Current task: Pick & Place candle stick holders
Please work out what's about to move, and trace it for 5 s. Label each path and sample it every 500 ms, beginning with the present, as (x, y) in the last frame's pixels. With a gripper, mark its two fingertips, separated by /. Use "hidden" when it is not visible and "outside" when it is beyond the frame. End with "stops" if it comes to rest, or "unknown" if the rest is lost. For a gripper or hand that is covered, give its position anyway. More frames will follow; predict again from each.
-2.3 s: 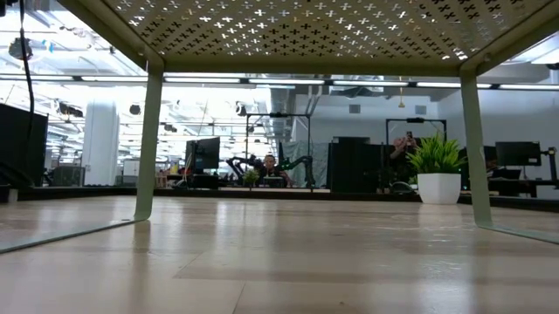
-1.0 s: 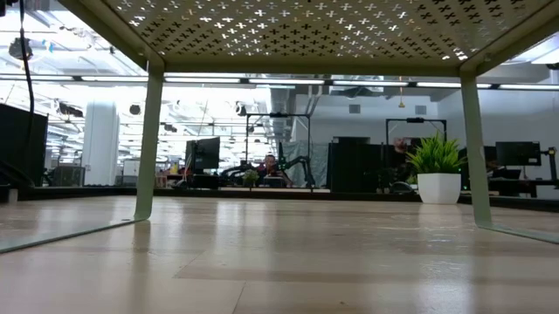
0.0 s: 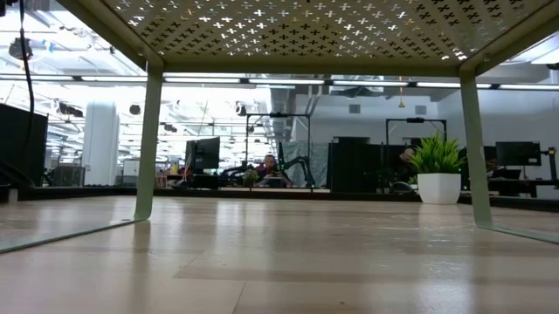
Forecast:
left gripper: outside outside outside outside outside outside outside outside (118, 9)/(114, 6) (111, 59)/(109, 56) (109, 68)/(107, 65)
right gripper: outside outside outside outside outside outside outside (466, 14)/(468, 10) (463, 70)/(466, 66) (463, 80)/(466, 77) (463, 81)/(466, 77)

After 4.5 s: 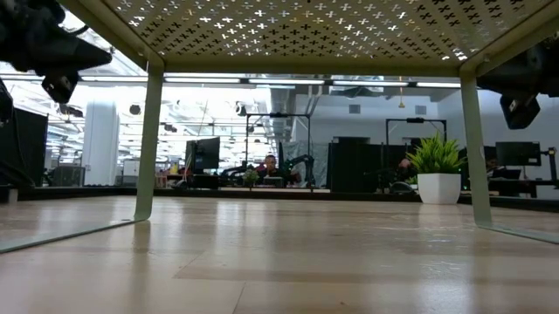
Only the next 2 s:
left gripper: (111, 59)/(109, 56) (109, 68)/(107, 65) (108, 77)/(106, 74) (106, 89)/(104, 85) (105, 104)/(103, 100)

